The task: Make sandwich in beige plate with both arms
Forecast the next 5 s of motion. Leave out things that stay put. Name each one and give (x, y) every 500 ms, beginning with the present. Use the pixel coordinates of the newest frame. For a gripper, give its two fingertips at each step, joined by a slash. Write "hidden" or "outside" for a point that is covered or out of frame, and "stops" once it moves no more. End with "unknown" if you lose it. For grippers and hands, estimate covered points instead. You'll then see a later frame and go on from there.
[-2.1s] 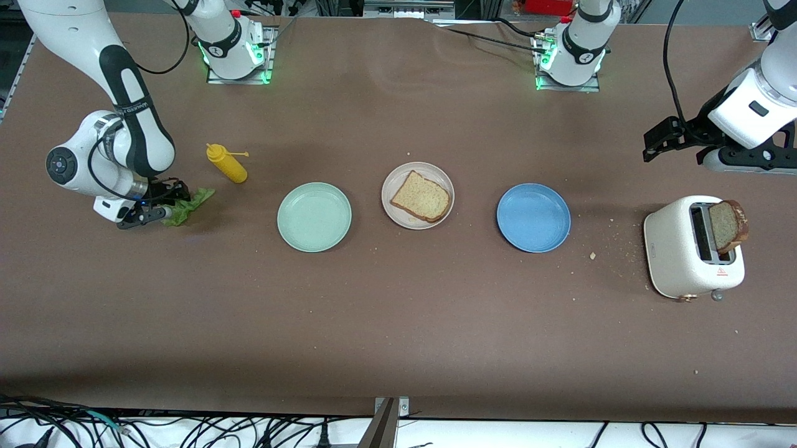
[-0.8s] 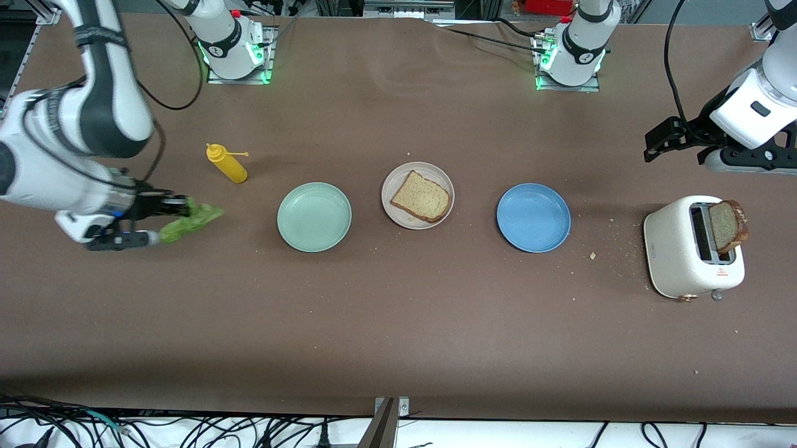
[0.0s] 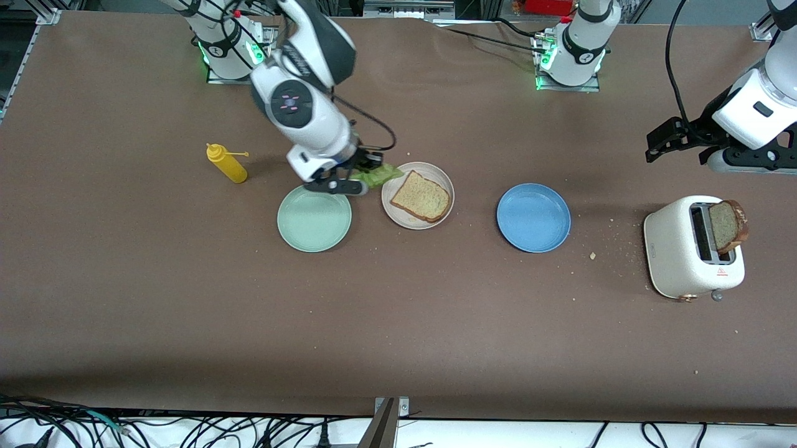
green lettuce leaf: (379, 175) (406, 185) (411, 188) stops
slice of bread: (729, 225) (729, 225) (729, 225) (729, 225) (729, 225) (729, 225) (733, 224) (719, 214) (650, 199) (536, 188) (449, 183)
robot's left gripper: (649, 157)/(698, 159) (650, 158)/(699, 159) (654, 169)/(701, 169) (679, 187)/(723, 184) (724, 218)/(767, 220) (718, 227)/(752, 228) (733, 229)/(739, 229) (745, 209)/(751, 210) (660, 196)/(666, 198) (541, 184)/(545, 186) (447, 187)/(450, 188)
robot's right gripper: (363, 169)/(365, 169) (398, 175)/(400, 176) (408, 178)/(410, 179) (411, 180)/(414, 181) (403, 178)/(426, 186) (337, 177)/(371, 189) (215, 188)/(255, 195) (122, 196)/(167, 200) (96, 196)/(141, 203) (95, 196)/(140, 203) (89, 198)/(135, 205)

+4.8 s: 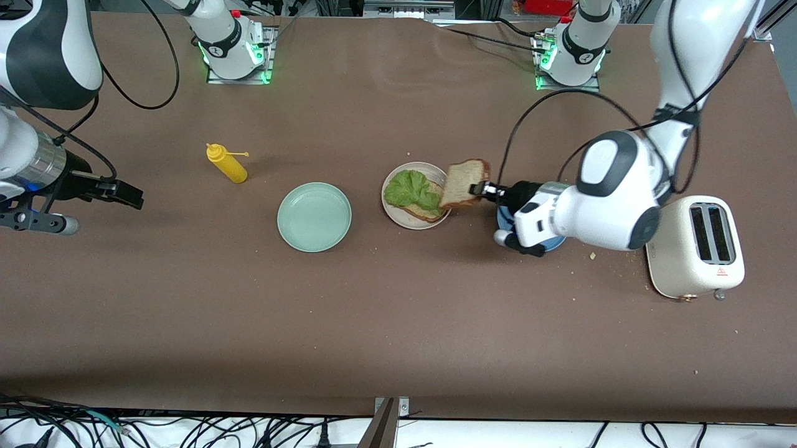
slice of bread: (464, 183) (423, 182) (412, 184) (416, 183) stops
robot's left gripper: (471, 188)/(475, 189) (430, 186)/(432, 188) (421, 188)/(423, 190) (426, 189)/(433, 194) (449, 201)/(466, 218) (491, 211)/(518, 231) (562, 208)/(602, 222) (657, 183)/(707, 188) (630, 171)/(678, 173) stops

